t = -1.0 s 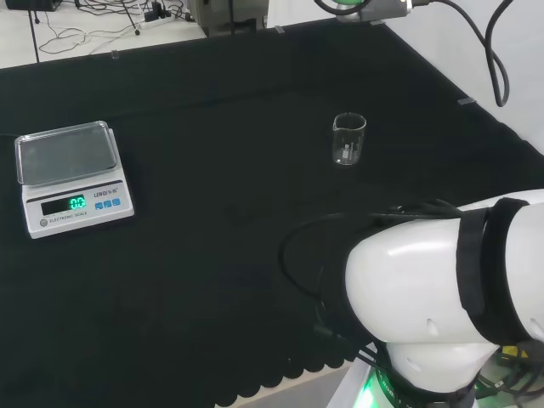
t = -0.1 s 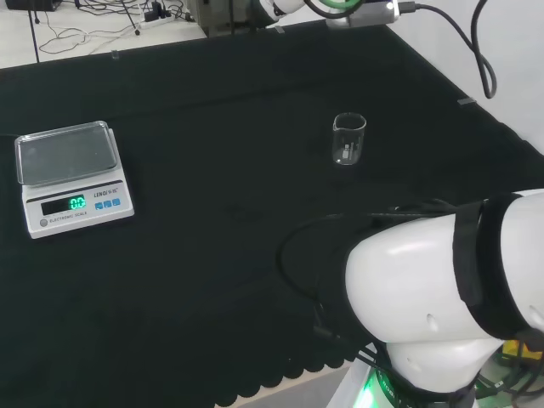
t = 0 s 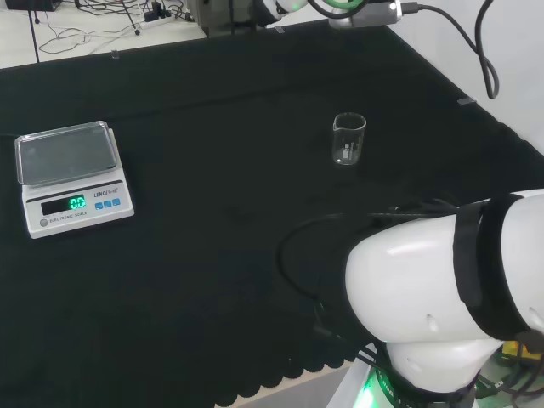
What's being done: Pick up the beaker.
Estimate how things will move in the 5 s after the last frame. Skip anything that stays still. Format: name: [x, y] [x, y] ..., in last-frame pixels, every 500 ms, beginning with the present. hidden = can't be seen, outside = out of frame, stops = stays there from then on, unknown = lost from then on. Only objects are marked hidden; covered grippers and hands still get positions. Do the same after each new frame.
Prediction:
robot's hand: outside outside [308, 37] [325, 54] [341, 84] [341, 110] [335, 117] [344, 117] [341, 122] [341, 127] [342, 135]

